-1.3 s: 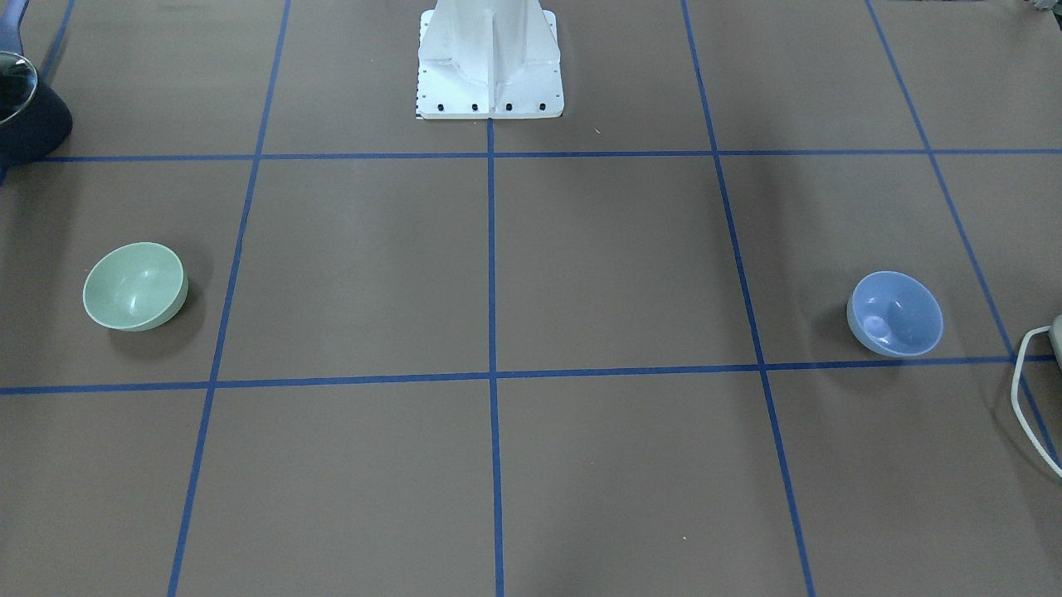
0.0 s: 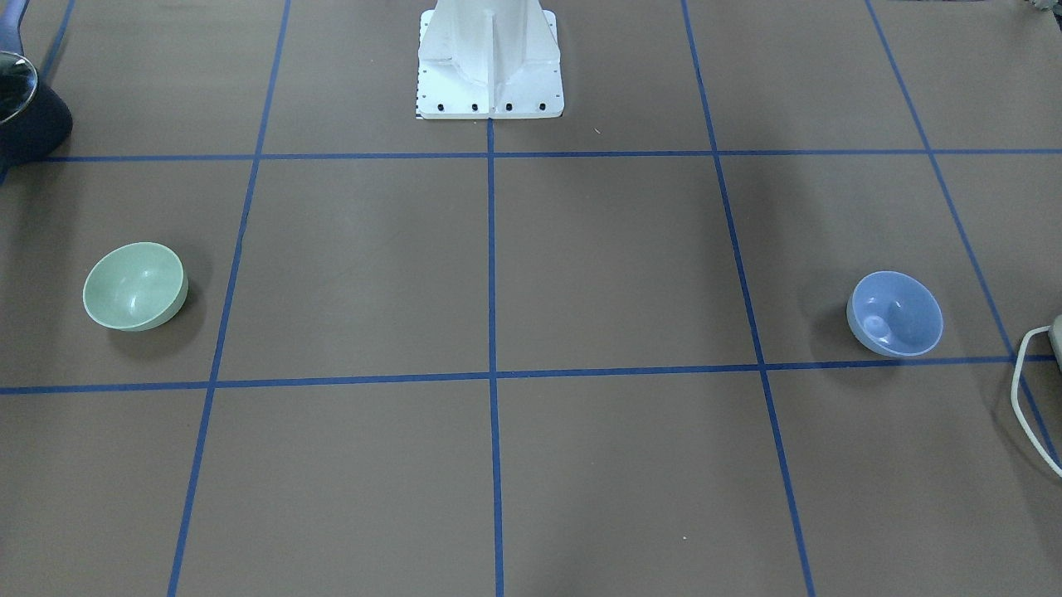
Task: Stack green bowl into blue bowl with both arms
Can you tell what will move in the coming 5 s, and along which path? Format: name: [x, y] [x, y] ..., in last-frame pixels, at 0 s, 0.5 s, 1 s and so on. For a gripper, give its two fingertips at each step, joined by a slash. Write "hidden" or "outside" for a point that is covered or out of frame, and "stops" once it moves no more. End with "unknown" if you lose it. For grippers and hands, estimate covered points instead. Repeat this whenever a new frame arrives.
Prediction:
blue bowl: [894, 315] [894, 315] [894, 315] [894, 315] [894, 315] [881, 317] [808, 321] [688, 327] [582, 310] [510, 288] [491, 279]
robot's left gripper: outside outside outside/[1004, 262] [1006, 321]/[947, 311] [960, 331]/[912, 321] [927, 328]/[923, 327] [888, 331]/[886, 330] [746, 330]/[744, 330] [593, 299]/[591, 300] [542, 277]/[540, 277] [536, 269]/[534, 270]

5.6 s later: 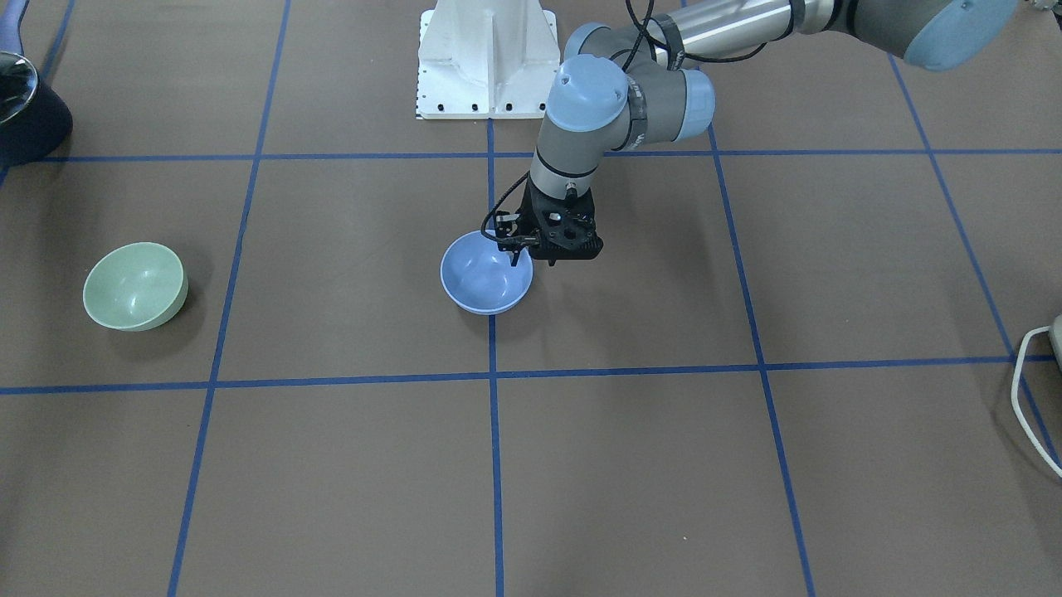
green bowl: [136, 287] [136, 287] [136, 287] [136, 287] [136, 287] [136, 287] [136, 287] [153, 288] [179, 288] [293, 285] [390, 276]
robot's left gripper: [548, 262]/[519, 262] [623, 251]/[564, 246] [848, 275]/[784, 262] outside/[1032, 252] outside outside outside outside outside stops
robot's right gripper: outside outside outside [21, 289]/outside [81, 296]/[12, 324] [113, 294]/[54, 319] [112, 294]/[74, 310] [98, 298]/[94, 299] [134, 301]/[130, 303] [235, 298]/[231, 299] [391, 276]/[388, 277]

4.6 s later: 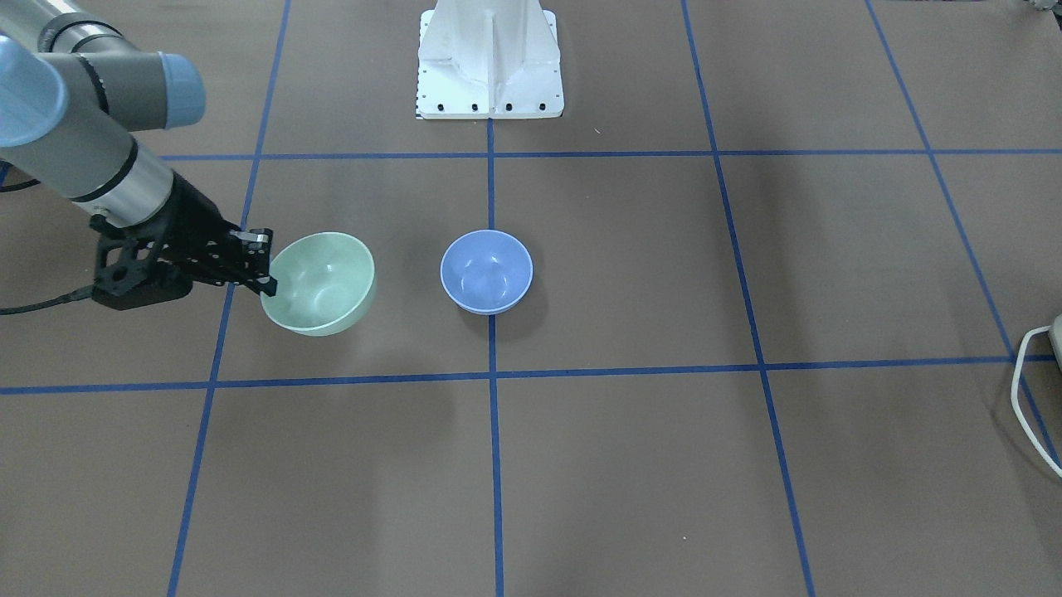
green bowl: [319, 284] [410, 275] [501, 265] [495, 265] stops
robot's right gripper: [271, 293]/[268, 294] [415, 271]/[412, 271] [458, 263]/[455, 263] [450, 267]/[447, 267] [446, 262]/[443, 262] [445, 261]/[442, 261] [461, 269]/[435, 270] [457, 286]/[397, 289] [320, 345]/[245, 351] [50, 392]/outside outside

